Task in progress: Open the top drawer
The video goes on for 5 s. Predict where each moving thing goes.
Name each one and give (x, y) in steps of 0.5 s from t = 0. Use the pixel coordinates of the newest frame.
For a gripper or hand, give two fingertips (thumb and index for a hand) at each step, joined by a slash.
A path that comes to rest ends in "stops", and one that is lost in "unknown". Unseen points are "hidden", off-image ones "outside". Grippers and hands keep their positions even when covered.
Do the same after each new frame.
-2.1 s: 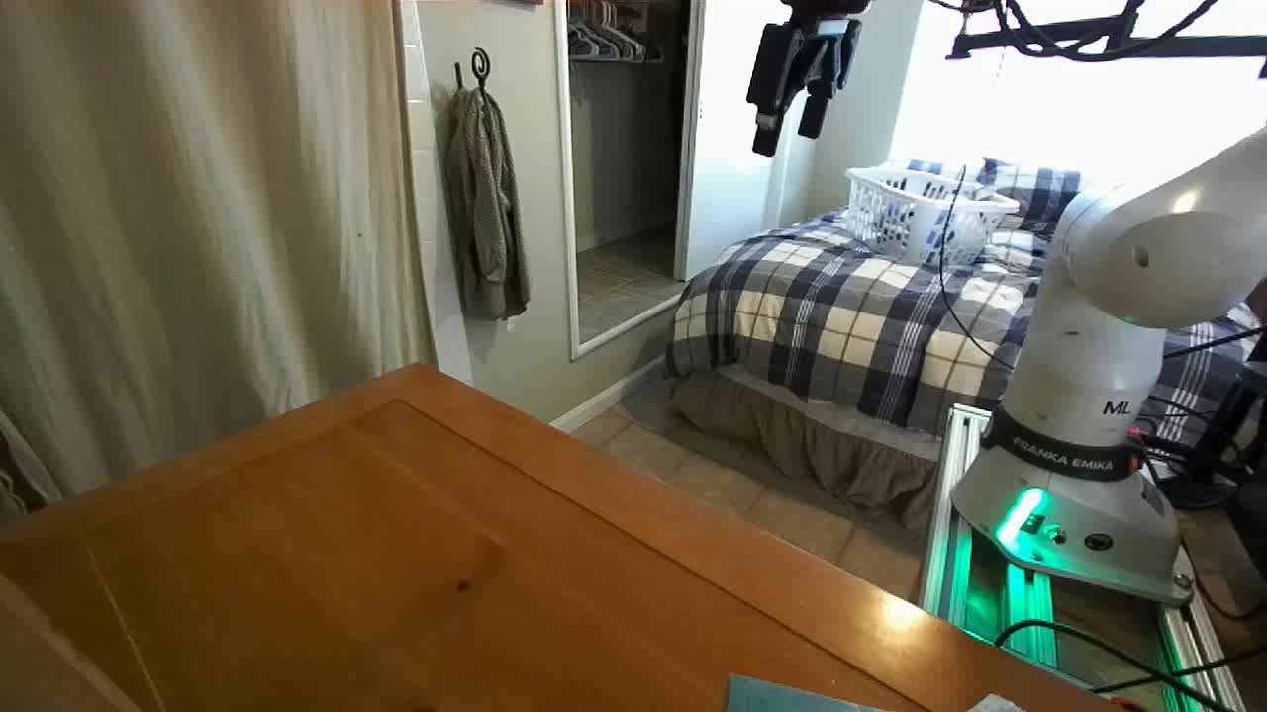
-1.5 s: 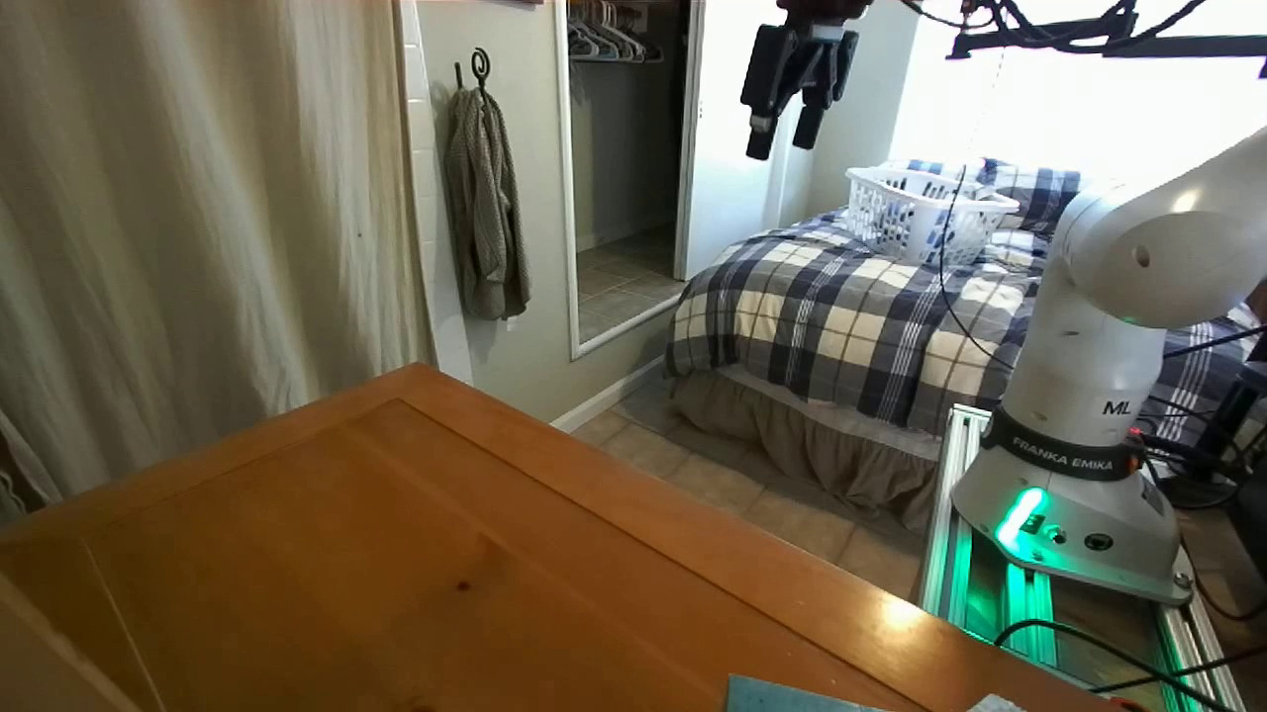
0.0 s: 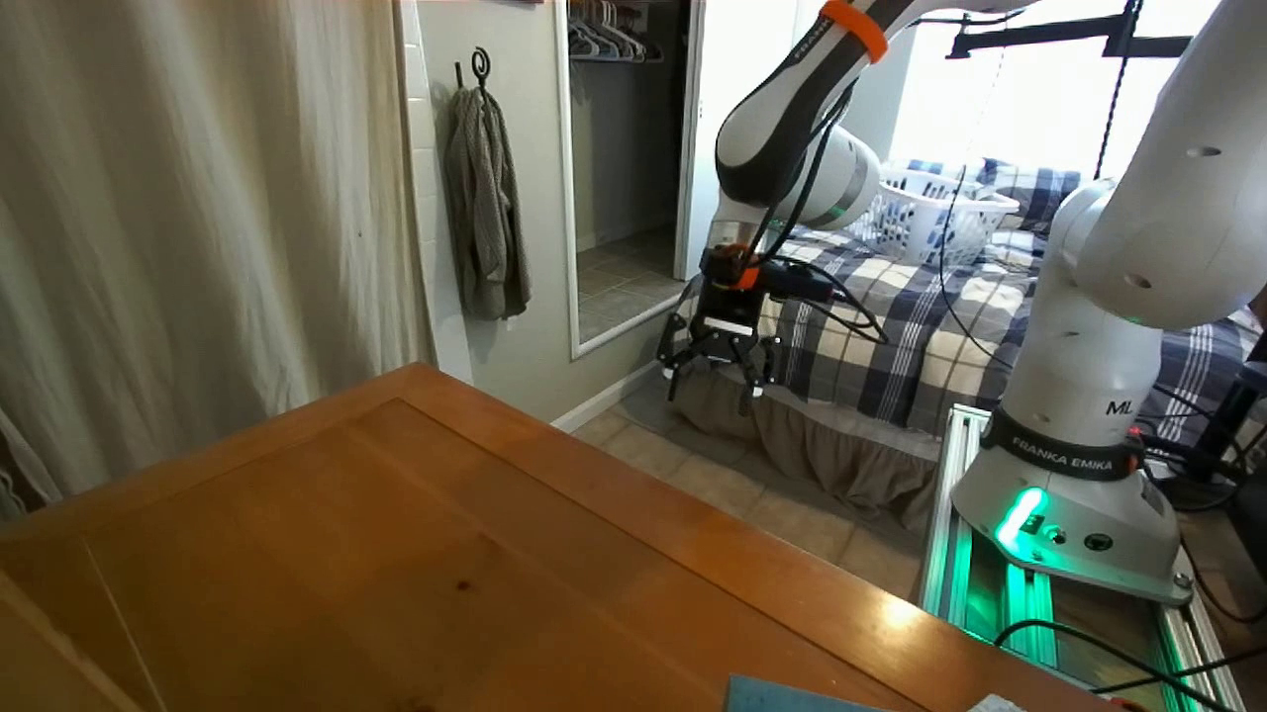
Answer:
gripper: (739, 412)/(673, 399) (736, 413)/(670, 400) (737, 467)/(668, 448) (735, 527)/(669, 507) (730, 529)/(665, 508) (714, 536)/(653, 513) (684, 545)/(627, 520) (679, 551)/(623, 526) (679, 550)/(623, 526) (681, 556)/(625, 533) (672, 581)/(615, 558)

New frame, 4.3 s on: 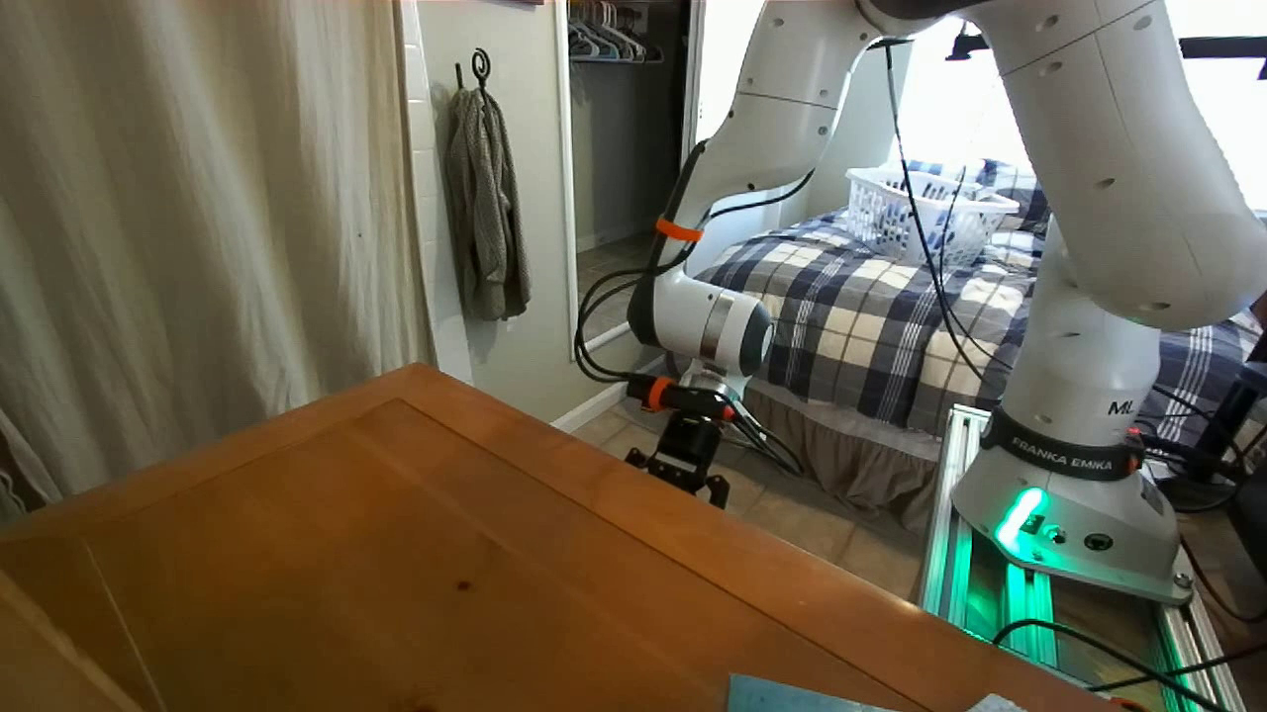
gripper: (680, 552)/(624, 528) (677, 572)/(620, 548) (656, 594)/(606, 572) (628, 592)/(606, 581) (627, 596)/(624, 594) (634, 601)/(622, 595) (653, 600)/(609, 578) (654, 590)/(600, 560) (644, 592)/(588, 561) (634, 609)/(587, 583) (622, 608)/(593, 592)

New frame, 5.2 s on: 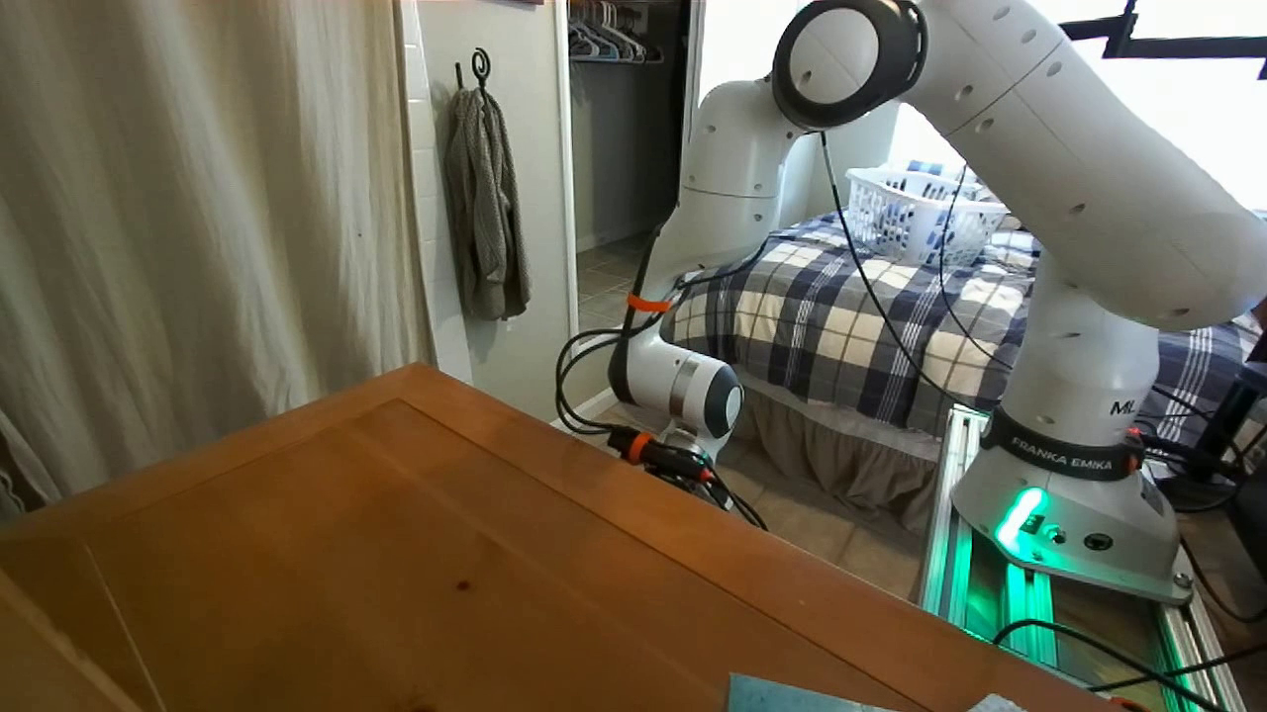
human hand: outside outside outside (1250, 169)/(1234, 162) (1233, 154)/(1216, 136) (1237, 71)/(1221, 73) outside outside outside outside outside
gripper: (622, 608)/(593, 592) (628, 603)/(599, 586) (658, 572)/(633, 554) (701, 559)/(678, 542) (819, 564)/(794, 550) (847, 524)/(823, 510) (837, 454)/(793, 432) (812, 443)/(762, 425) (795, 429)/(745, 412) (732, 407)/(681, 390) (707, 432)/(652, 417)

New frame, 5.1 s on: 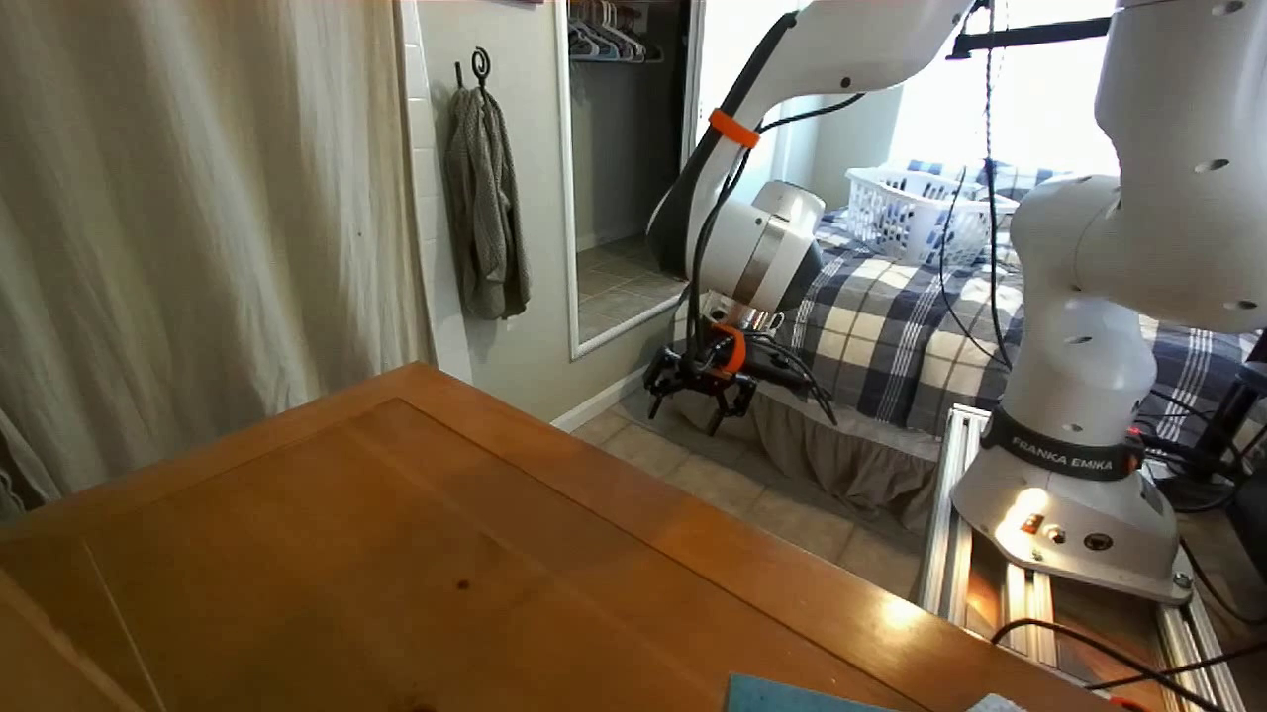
gripper: (707, 431)/(653, 416) (705, 439)/(650, 424) (696, 463)/(641, 451) (695, 474)/(643, 469) (701, 492)/(653, 496) (696, 509)/(651, 520) (710, 525)/(668, 544) (715, 523)/(673, 547) (721, 510)/(679, 535) (736, 494)/(695, 519) (746, 485)/(706, 510)

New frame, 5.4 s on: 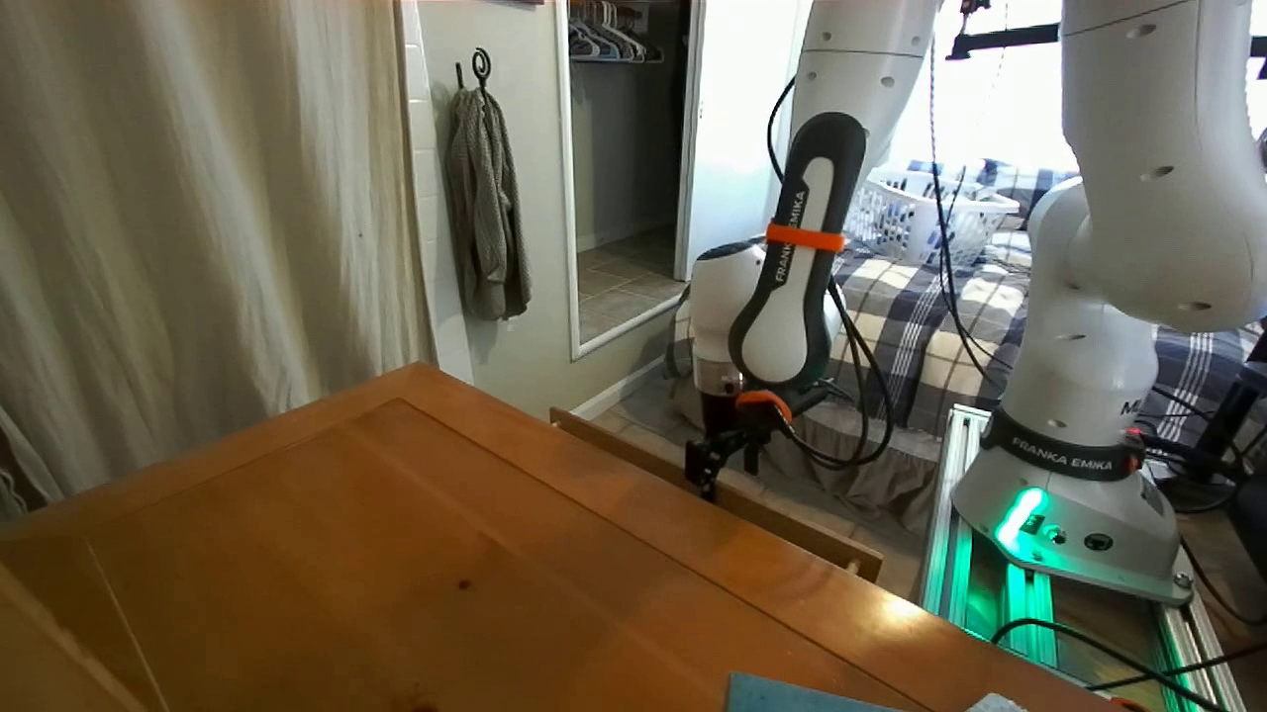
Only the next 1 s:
gripper: (748, 471)/(709, 498) (747, 468)/(708, 497) (710, 444)/(664, 458)

